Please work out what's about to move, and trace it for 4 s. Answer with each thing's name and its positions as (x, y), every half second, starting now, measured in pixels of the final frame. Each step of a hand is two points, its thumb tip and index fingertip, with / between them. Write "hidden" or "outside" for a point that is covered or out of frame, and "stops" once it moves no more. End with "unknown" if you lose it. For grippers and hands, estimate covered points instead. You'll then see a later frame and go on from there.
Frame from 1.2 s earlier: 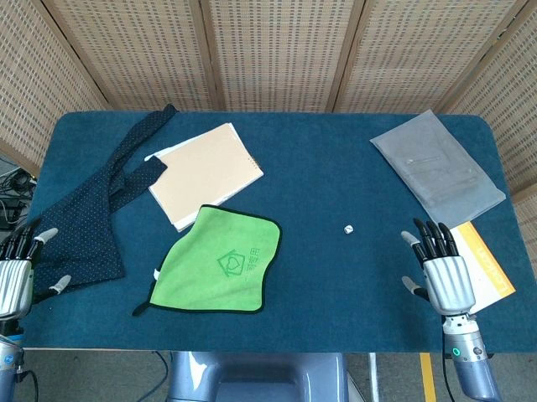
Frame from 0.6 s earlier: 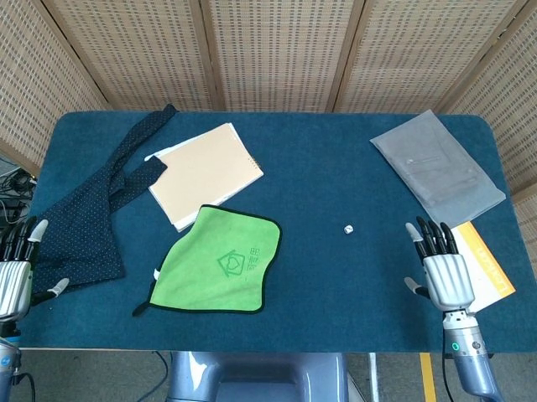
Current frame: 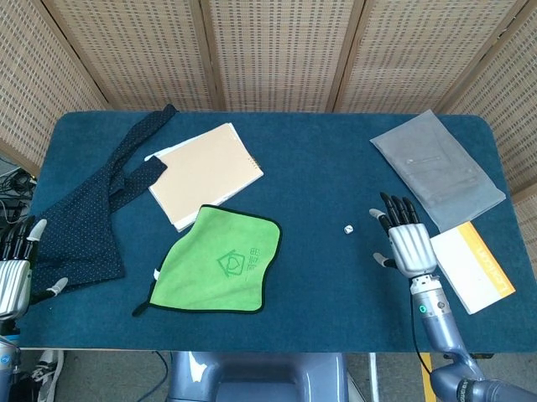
right robot hand: (375, 255)/(371, 211) (356, 245)/(353, 216) (354, 241)/(353, 218) (354, 237)/(354, 219) (351, 234)/(352, 221) (349, 233)/(350, 223) (348, 225)/(348, 214) (347, 219)/(342, 191) (372, 239)/(368, 191)

